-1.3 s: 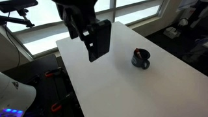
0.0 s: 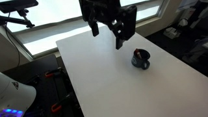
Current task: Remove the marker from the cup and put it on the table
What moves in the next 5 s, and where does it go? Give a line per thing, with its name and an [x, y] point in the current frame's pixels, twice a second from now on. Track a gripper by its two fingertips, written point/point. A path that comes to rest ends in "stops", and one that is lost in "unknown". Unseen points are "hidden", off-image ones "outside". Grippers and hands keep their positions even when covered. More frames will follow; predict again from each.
gripper: [119, 46]/[97, 35] [143, 45]/[122, 39] [147, 47]/[127, 41] [146, 49]/[128, 44] [151, 44]/[135, 41] [151, 45]/[137, 42] [155, 53]/[140, 49] [155, 54]/[140, 50] [149, 58]/[136, 56] [149, 57]/[135, 56] [147, 50]/[134, 49]

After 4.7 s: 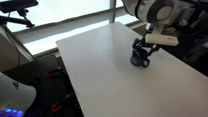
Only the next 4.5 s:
red and white marker: [138, 55] [138, 55] [138, 55] [138, 55] [138, 54] [139, 51] [136, 42] [124, 42] [113, 55] [109, 60]
gripper: [149, 55]/[135, 54] [146, 48]/[134, 47] [146, 50]/[133, 49] [143, 51]/[135, 50] [140, 51]/[137, 50] [142, 48]/[138, 48] [141, 34]/[137, 34] [124, 37]/[121, 38] [114, 52]/[111, 53] [114, 53]/[110, 54]

